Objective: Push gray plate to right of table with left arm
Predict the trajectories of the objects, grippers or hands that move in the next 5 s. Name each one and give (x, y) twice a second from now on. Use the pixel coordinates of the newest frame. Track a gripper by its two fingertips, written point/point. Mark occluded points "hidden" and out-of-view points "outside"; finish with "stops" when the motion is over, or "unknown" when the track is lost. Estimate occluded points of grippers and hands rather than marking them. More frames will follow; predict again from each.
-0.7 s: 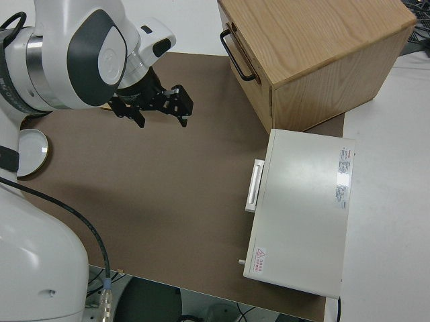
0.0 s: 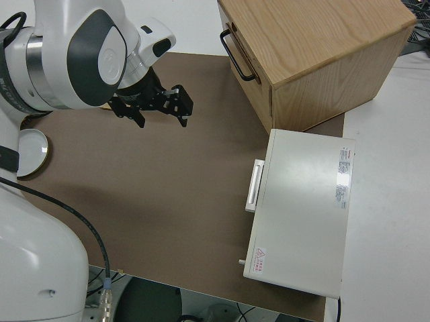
gray plate: (24, 153) (24, 153) (24, 153) (24, 153) (24, 153) (24, 153) (24, 153) (24, 157) (34, 162) (52, 166) (70, 170)
left gripper: outside outside outside outside outside (5, 150)/(4, 152) (6, 150)/(5, 152) (8, 153)/(7, 155) (19, 159)/(18, 161) (38, 164)/(36, 166) (57, 169)/(55, 172)

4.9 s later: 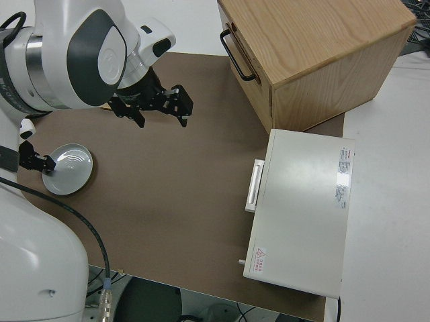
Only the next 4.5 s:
gray plate: (67, 169) (90, 175) (113, 181) (136, 187) (147, 188) (157, 188) stops
left gripper: (54, 168)/(52, 171) (75, 175)/(73, 178) (97, 182)/(95, 185) (118, 189)/(116, 191) (129, 190)/(127, 194) (139, 191)/(137, 195) (112, 173)/(110, 177) (85, 155)/(83, 160) outside outside

